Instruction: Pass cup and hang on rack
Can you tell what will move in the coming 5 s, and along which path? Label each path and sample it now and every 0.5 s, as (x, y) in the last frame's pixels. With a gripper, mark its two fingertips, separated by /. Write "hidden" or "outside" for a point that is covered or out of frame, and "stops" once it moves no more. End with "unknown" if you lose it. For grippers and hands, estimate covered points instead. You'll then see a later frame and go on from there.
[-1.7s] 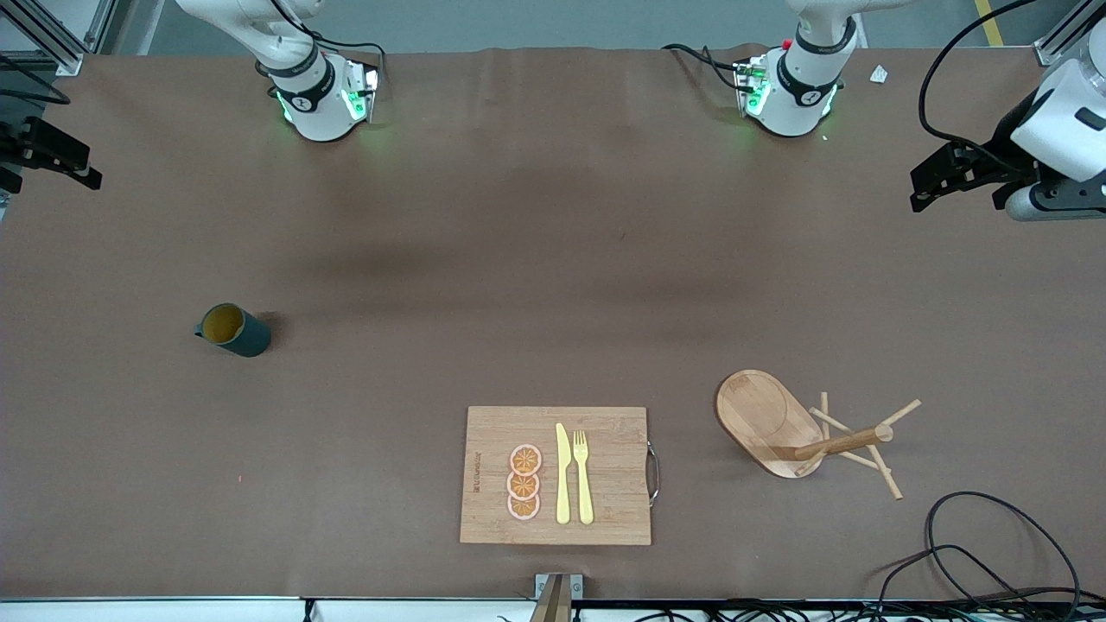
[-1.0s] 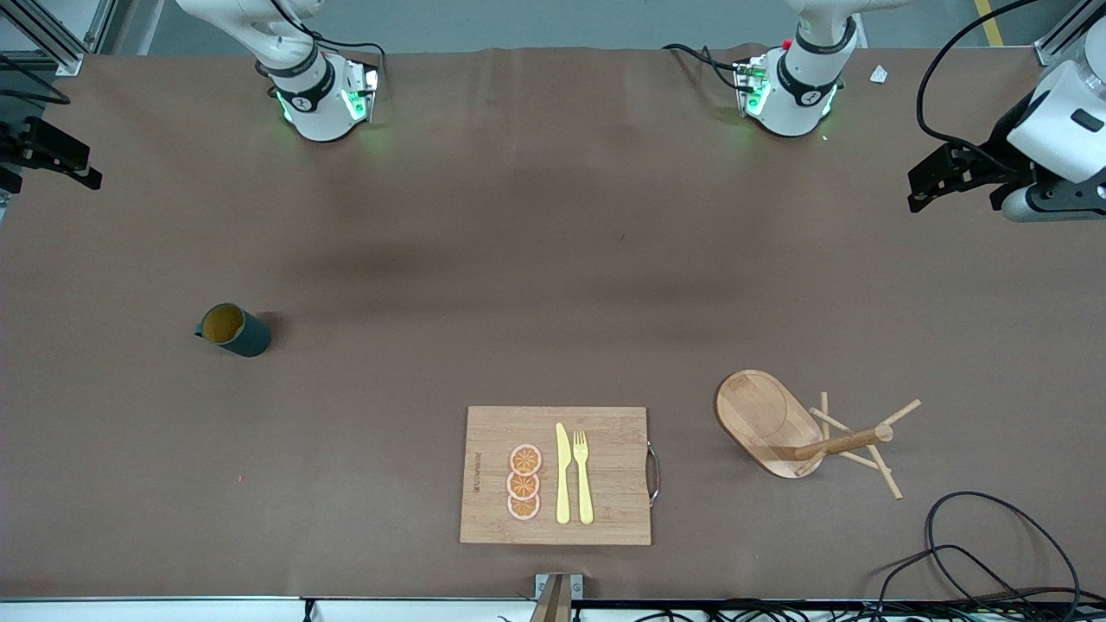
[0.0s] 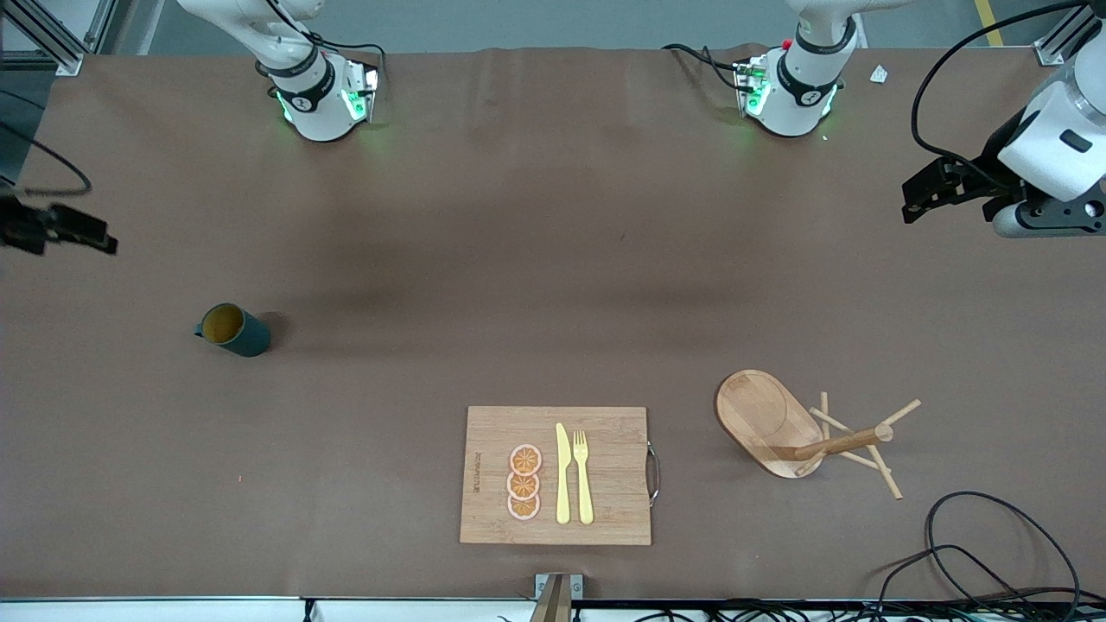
dark teal mug: (233, 330) (233, 330) (233, 330) (236, 329) (247, 325) (337, 319) (427, 313) (514, 308) (555, 314) stops
robot's right gripper: (45, 248)/(112, 248) (121, 327)/(175, 308) (164, 351)/(206, 321) (196, 356)/(221, 337) (225, 338)/(227, 337) (280, 330)/(282, 328) (398, 316)/(400, 315) (492, 309)/(494, 309) (534, 314)/(536, 315) (539, 314)/(541, 314) (529, 312)/(554, 312)

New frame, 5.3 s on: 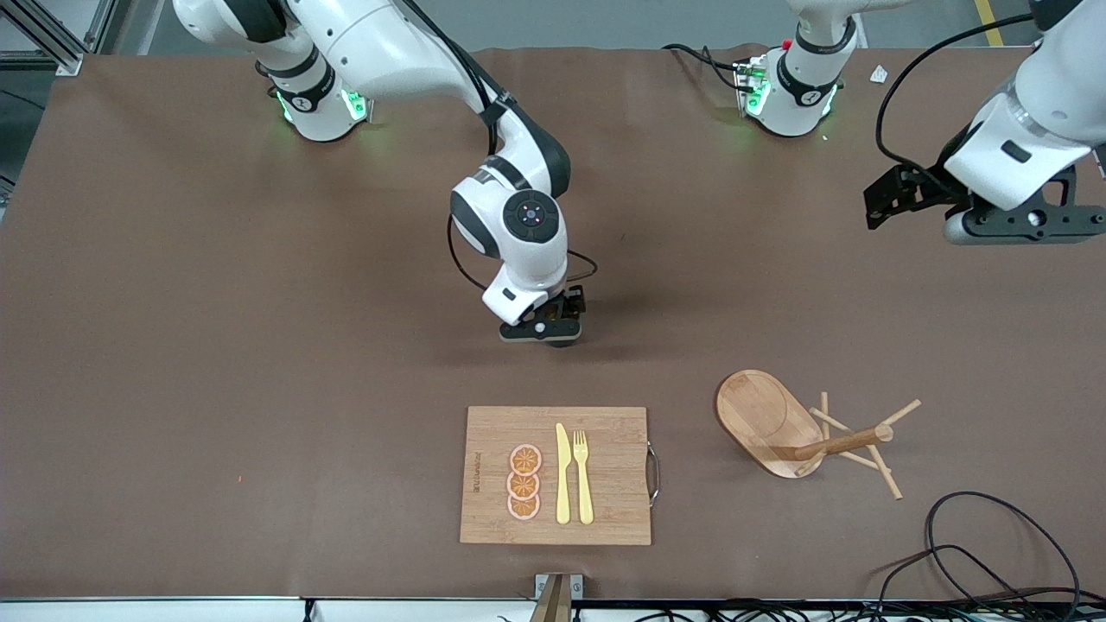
dark teal mug: (556, 318) (556, 318) (556, 318) (556, 318) (556, 318) (556, 318) (556, 318) (556, 318) (556, 318) (562, 323) (600, 338)
robot's left gripper: (873, 223)/(946, 222) (814, 252)/(882, 250) (707, 274)/(769, 260) (594, 267)/(645, 245) (531, 283)/(570, 253) (521, 296)/(554, 267) (525, 307)/(556, 284) (528, 308)/(553, 290) (533, 305)/(549, 294) (532, 306)/(540, 300) (559, 317)/(568, 309)
robot's right gripper: (519, 318)/(566, 316) (432, 330)/(485, 326) (240, 334)/(296, 338) (122, 306)/(181, 309) (99, 297)/(162, 300) (93, 295)/(159, 298) (100, 289)/(166, 290) (98, 261)/(163, 262) (69, 223)/(139, 224) (58, 214)/(127, 217) (33, 192)/(106, 195)

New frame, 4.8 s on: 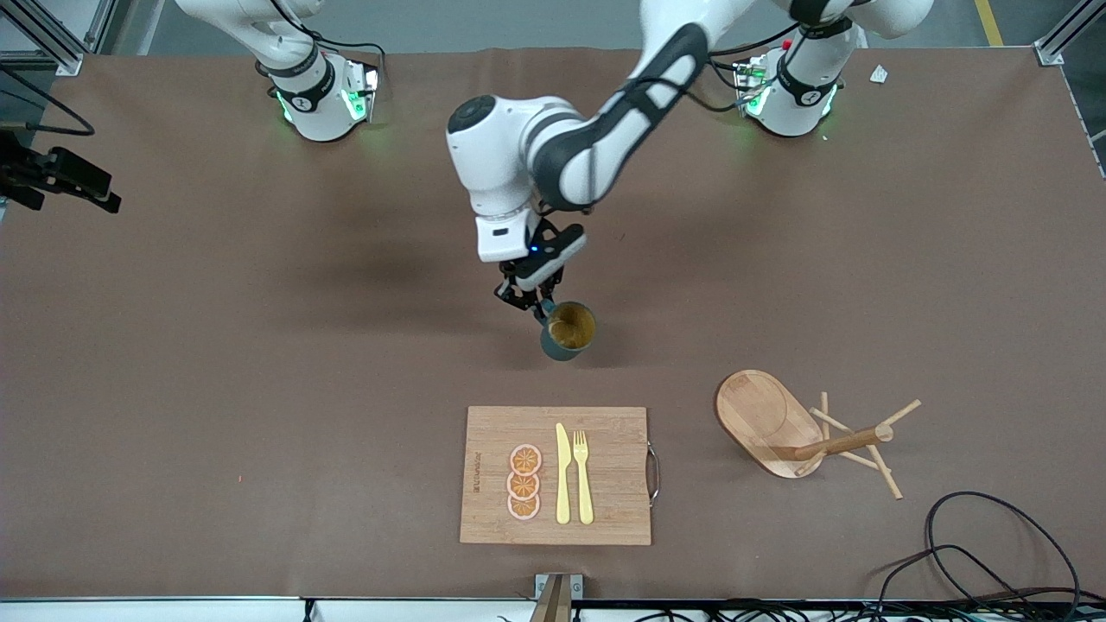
dark teal mug: (569, 330) (648, 350) (726, 376) (770, 389) (780, 391) (781, 395) (792, 400) (800, 405) (808, 411) (815, 416) (816, 422)
robot's left gripper: (540, 315)/(549, 308) (629, 330)/(637, 320) (720, 370)/(723, 357) (790, 379)/(791, 366) (792, 381)/(791, 368) (803, 388)/(802, 375) (814, 393)/(813, 380) (824, 401)/(823, 388) (836, 408)/(833, 396) (841, 410)/(838, 397) (851, 413)/(848, 400)
robot's right gripper: (44, 204)/(115, 206) (32, 188)/(103, 191) (36, 189)/(107, 191) (32, 182)/(105, 182) stops

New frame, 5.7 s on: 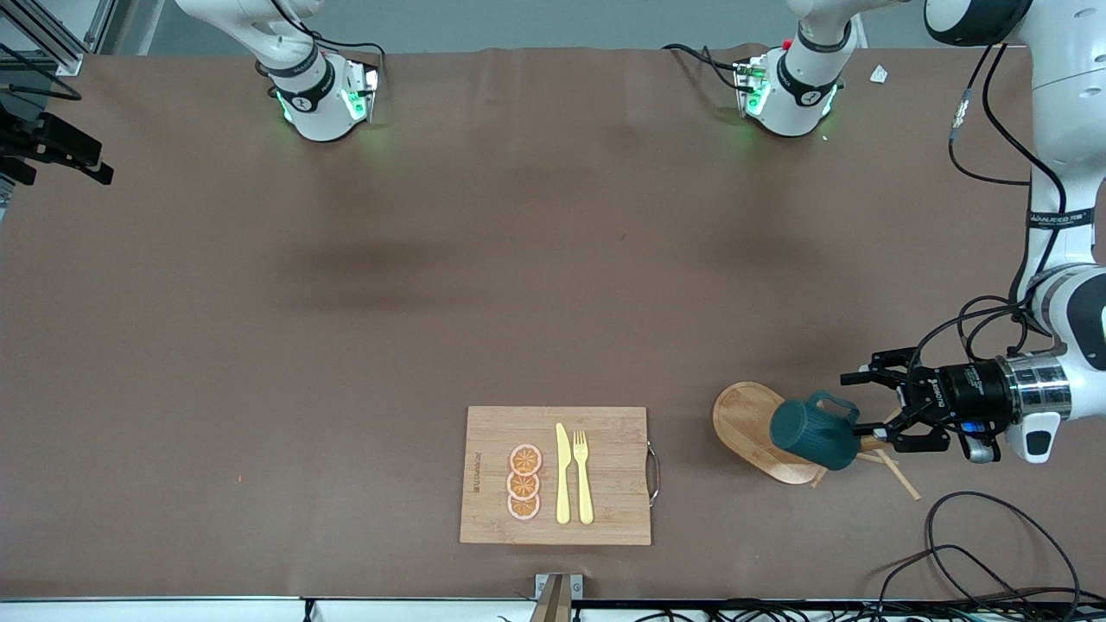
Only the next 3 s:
robot's left gripper: (854, 428)/(842, 384) (847, 402)/(846, 349) (810, 333)/(849, 299) (852, 297)/(925, 280) (914, 245)/(993, 239) (924, 197)/(999, 191) (920, 188)/(995, 184)

